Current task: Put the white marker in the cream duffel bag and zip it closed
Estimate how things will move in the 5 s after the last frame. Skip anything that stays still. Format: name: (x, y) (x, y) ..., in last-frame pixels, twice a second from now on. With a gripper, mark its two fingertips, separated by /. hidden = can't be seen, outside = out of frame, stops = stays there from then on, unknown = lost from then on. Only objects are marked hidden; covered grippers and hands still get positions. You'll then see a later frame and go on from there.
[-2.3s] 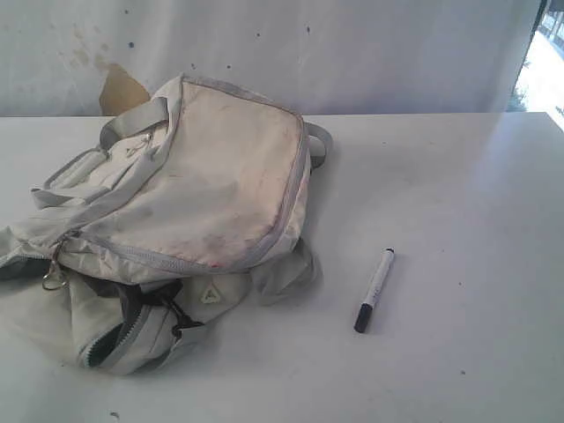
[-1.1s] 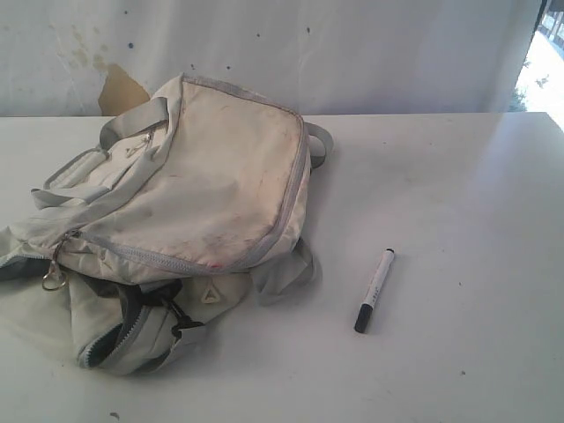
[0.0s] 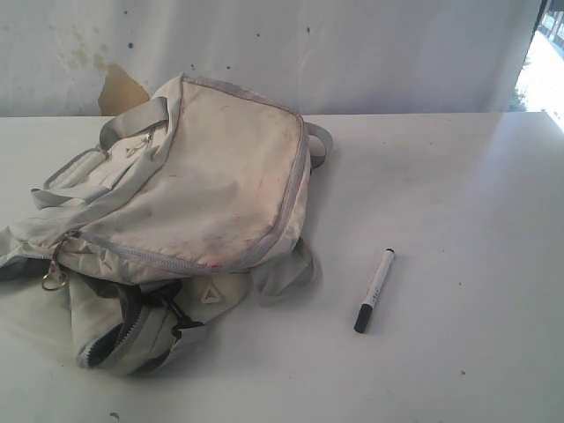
cream duffel bag: (164, 225) (164, 225) (164, 225) (164, 225) (164, 225) (165, 225) (174, 231) (176, 235) stops
robot's left gripper: outside outside outside/(38, 217) (23, 245)/(56, 231) (23, 232)/(56, 242) (36, 241)/(57, 276) (65, 271)/(66, 273) (81, 227)/(82, 228) stops
robot's right gripper: outside (442, 198)/(474, 190) (430, 211)/(460, 205) (431, 224)/(460, 217) (431, 223)/(461, 215) (429, 214)/(459, 207) (425, 217)/(455, 211) (354, 214)/(380, 218) (202, 232)/(232, 233) (109, 223)/(143, 226) (81, 213)/(115, 216)

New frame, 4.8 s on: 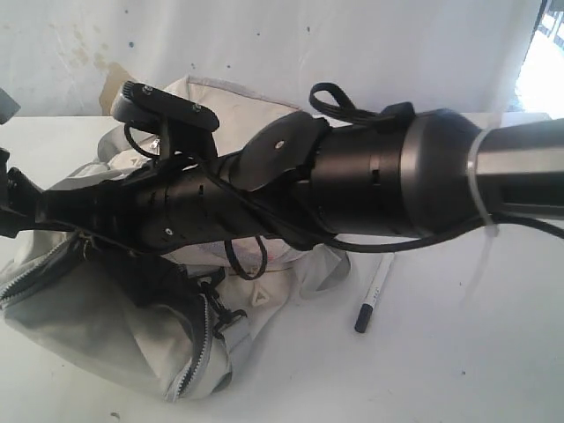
cream duffel bag: (176, 236) (176, 236) (176, 236) (175, 237) (171, 238) (166, 239) (165, 238) stops
robot's left gripper: (81, 223)/(82, 224) (83, 224)/(84, 225) (82, 223)/(83, 224) (79, 218)/(80, 219) (73, 211)/(75, 211) (51, 220)/(53, 220) (47, 224)/(49, 224) (15, 175)/(67, 174) (102, 167)/(136, 210) (168, 177)/(195, 241) (188, 222)/(212, 279)
robot's right gripper: (81, 223)/(117, 226) (87, 206)/(120, 211) (110, 216)/(112, 216) (109, 231)/(111, 231) (180, 255)/(182, 255) (288, 254)/(290, 253) (314, 234)/(315, 233) (292, 198)/(293, 198) (282, 198)/(283, 198) stops

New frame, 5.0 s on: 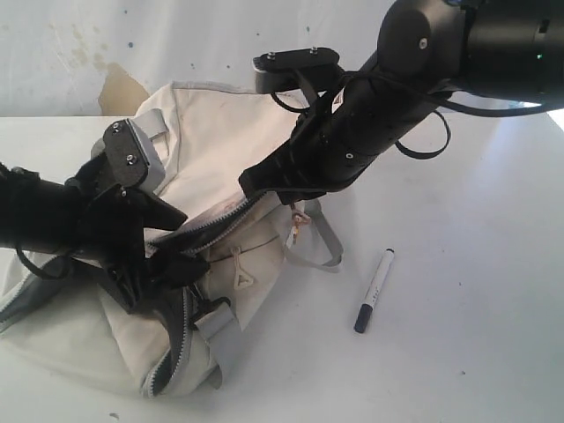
cream duffel bag: (161, 240) (157, 246) (153, 252) (150, 257) (149, 257) (149, 257) (147, 258) (150, 260) stops
robot's left gripper: (188, 222)/(212, 279) (198, 234)/(201, 237) (198, 252)/(202, 254) (149, 230)/(153, 231) (144, 226)/(148, 227) (141, 224)/(145, 225) (123, 211)/(152, 213) (133, 214)/(179, 225) (175, 240)/(191, 307) (184, 237)/(205, 295) (198, 251)/(206, 264)
robot's right gripper: (281, 197)/(282, 197) (292, 199)/(294, 198) (309, 201)/(311, 201) (312, 160)/(313, 160) (324, 137)/(326, 137) (327, 132)/(331, 131) (339, 160)/(379, 157) (378, 225)/(411, 219) stops

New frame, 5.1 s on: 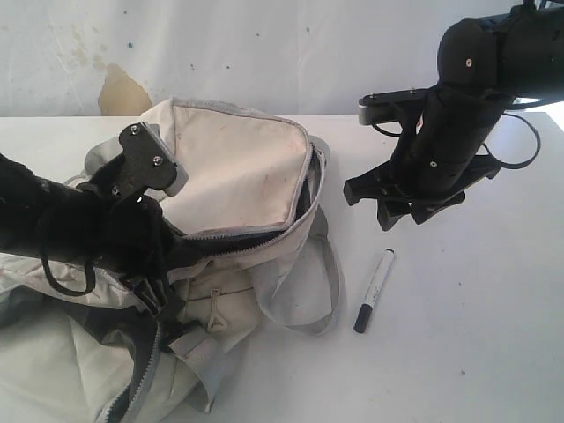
white marker with black cap: (375, 291) (375, 291) (375, 291) (375, 291) (375, 291) (375, 291) (376, 292) (384, 298) (390, 300) (401, 303) (392, 295)
cream duffel bag: (152, 261) (152, 259) (152, 260) (152, 260) (152, 260) (152, 256) (151, 237) (148, 226) stops
robot's left gripper: (201, 254)/(202, 256) (186, 208)/(187, 209) (195, 242)/(196, 244) (200, 250)/(216, 272) (209, 235)/(212, 238) (180, 174)/(182, 175) (82, 51)/(83, 52) stops
robot's right gripper: (381, 227)/(413, 220) (380, 240)/(412, 233) (381, 248)/(412, 241) (381, 249)/(412, 242) (381, 249)/(413, 242) (382, 251)/(413, 244) (380, 273)/(411, 268) (369, 280)/(399, 276) (377, 279)/(391, 277) stops

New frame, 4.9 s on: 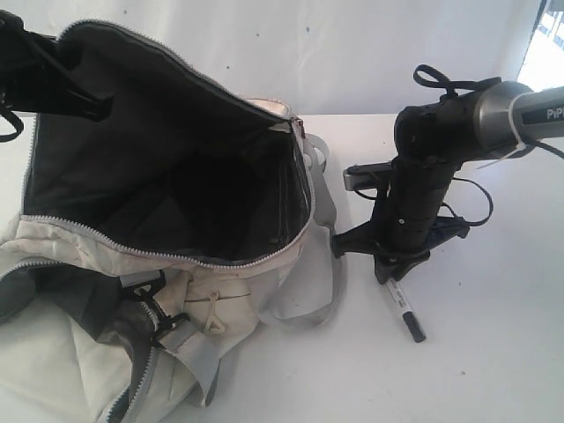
white marker with black cap: (402, 303) (353, 263) (305, 223) (262, 196) (242, 220) (208, 236) (204, 234) (204, 234) hidden hidden hidden
cream duffel bag: (148, 226) (148, 226) (148, 226) (148, 226) (148, 226) (149, 229) (151, 241) (153, 255) (153, 257) stops
robot's left gripper: (79, 49)/(80, 50) (79, 49)/(80, 50) (79, 49)/(80, 50) (79, 50)/(80, 50) (79, 50)/(80, 50) (79, 50)/(80, 50) (122, 84)/(123, 85) (142, 115)/(169, 140) (125, 108)/(187, 148) (30, 136)/(113, 154) (53, 197)/(123, 209)
robot's right gripper: (379, 280)/(390, 278) (379, 249)/(390, 246) (308, 196)/(319, 198) (251, 170)/(261, 173) (242, 152)/(259, 157) (229, 150)/(268, 162) (240, 186)/(274, 198) (313, 204)/(348, 211) (345, 207)/(380, 210) (346, 203)/(381, 206) (349, 172)/(385, 175)

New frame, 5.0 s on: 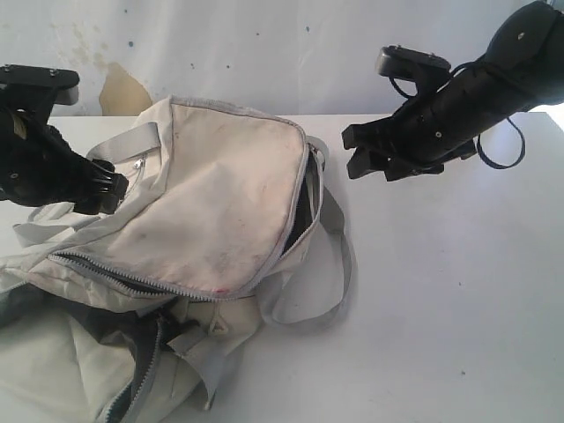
cream duffel bag: (154, 259) (154, 259) (154, 258) (156, 256) (157, 254) (158, 254) (179, 244) (213, 227) (246, 240) (252, 243) (252, 243)
robot's left gripper: (53, 197)/(123, 209) (78, 222)/(140, 232) (112, 229)/(114, 230) (95, 201)/(97, 201) (105, 201)/(107, 201) (108, 202)/(109, 202) (107, 200)/(109, 200) (145, 113)/(146, 112) (158, 145)/(178, 135) (105, 148)/(146, 135) (59, 192)/(108, 181)
robot's right gripper: (349, 172)/(385, 175) (341, 185)/(374, 188) (338, 178)/(371, 181) (328, 160)/(359, 163) (289, 133)/(316, 128) (289, 142)/(315, 137) (300, 148)/(303, 148) (385, 153)/(388, 154) (417, 206)/(420, 206) (404, 199)/(442, 200) (409, 169)/(446, 168)

